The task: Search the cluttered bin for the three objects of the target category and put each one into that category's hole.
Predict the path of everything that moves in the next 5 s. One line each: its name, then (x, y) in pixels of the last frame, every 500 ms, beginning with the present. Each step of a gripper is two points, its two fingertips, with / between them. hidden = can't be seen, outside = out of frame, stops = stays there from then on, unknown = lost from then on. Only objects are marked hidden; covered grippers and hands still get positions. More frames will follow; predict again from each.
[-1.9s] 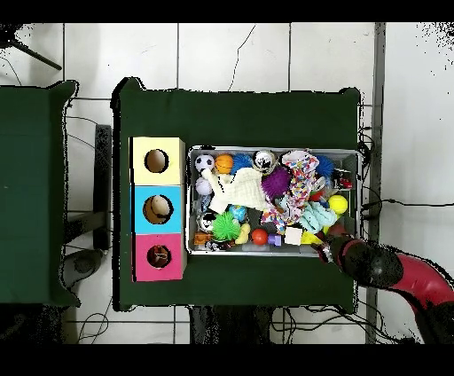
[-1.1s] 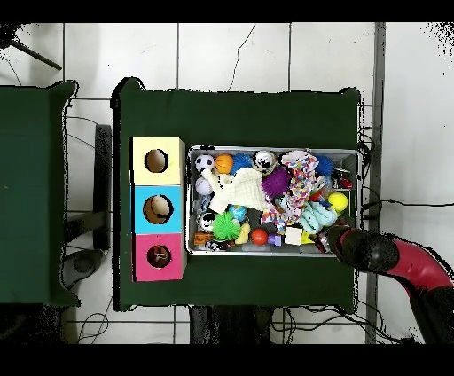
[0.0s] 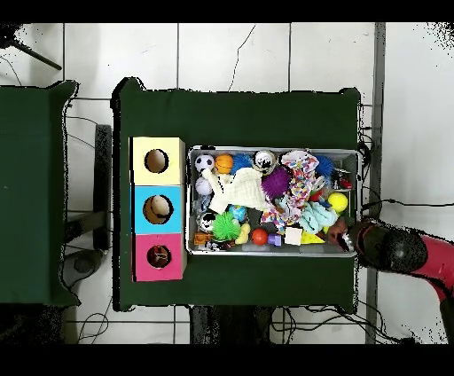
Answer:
gripper: (340, 231)/(351, 225) (349, 222)/(361, 216) (348, 222)/(360, 216) (342, 237)/(354, 231) (334, 241)/(345, 235) (329, 239)/(340, 234) (329, 236)/(340, 230) (330, 232)/(341, 226) (345, 217)/(345, 217) (349, 211)/(349, 211) (348, 211)/(349, 211)

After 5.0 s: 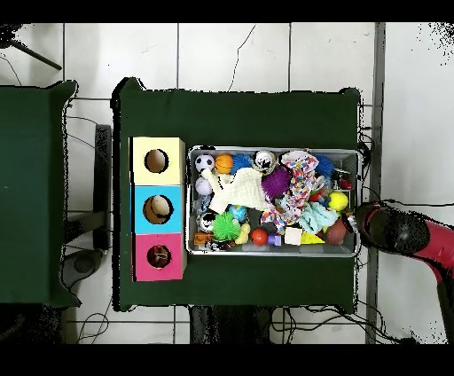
brown toy football: (336, 232) (336, 233) (336, 233) (337, 231) (336, 230) (334, 229) (335, 227) (336, 220) (337, 217) (336, 222) (336, 226)
gripper: (349, 211)/(349, 211) (338, 215)/(349, 209) (339, 216)/(351, 210) (340, 227)/(352, 221) (338, 242)/(349, 236) (328, 242)/(339, 237) (330, 239)/(341, 234) (336, 228)/(337, 227) (338, 226)/(338, 226) (341, 228)/(341, 228) (358, 230)/(358, 230)

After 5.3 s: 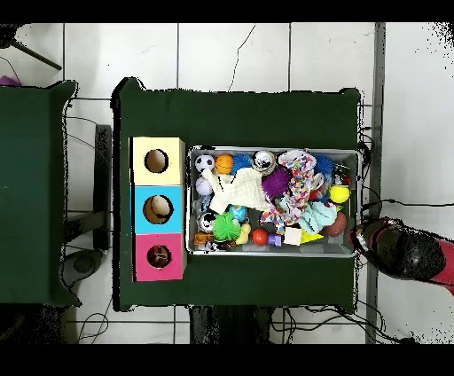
gripper: (362, 227)/(362, 227) (352, 226)/(352, 226) (333, 230)/(337, 228) (326, 235)/(337, 228) (323, 233)/(334, 226) (323, 218)/(334, 211) (325, 209)/(335, 202) (323, 206)/(332, 201) (328, 202)/(328, 202) (329, 202)/(329, 202) (320, 207)/(331, 201)

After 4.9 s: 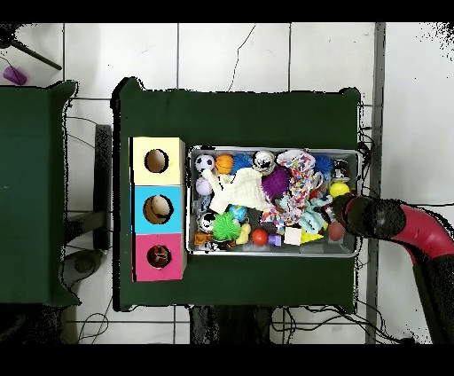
gripper: (320, 207)/(331, 201) (323, 207)/(333, 200) (332, 209)/(343, 203) (352, 213)/(364, 207) (355, 214)/(367, 208) (356, 231)/(368, 225) (352, 239)/(363, 234) (348, 239)/(359, 233) stops

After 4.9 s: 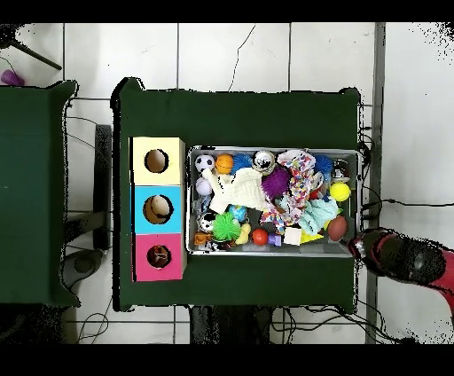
gripper: (348, 239)/(359, 233) (340, 244)/(352, 237) (331, 242)/(342, 235) (313, 239)/(323, 233) (315, 234)/(325, 228) (319, 228)/(330, 221) (331, 231)/(342, 224) (339, 229)/(350, 222) (336, 229)/(347, 222) (328, 230)/(338, 223) (329, 218)/(340, 211)

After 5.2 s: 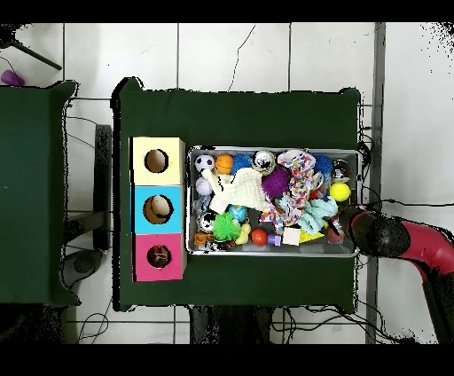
gripper: (330, 215)/(340, 209) (332, 215)/(342, 208) (340, 217)/(351, 210) (342, 219)/(353, 212) (340, 227)/(350, 221) (337, 241)/(348, 234) (329, 243)/(339, 237) (322, 240)/(332, 233) (324, 239)/(331, 234) (327, 235)/(327, 235) (327, 235)/(327, 235)

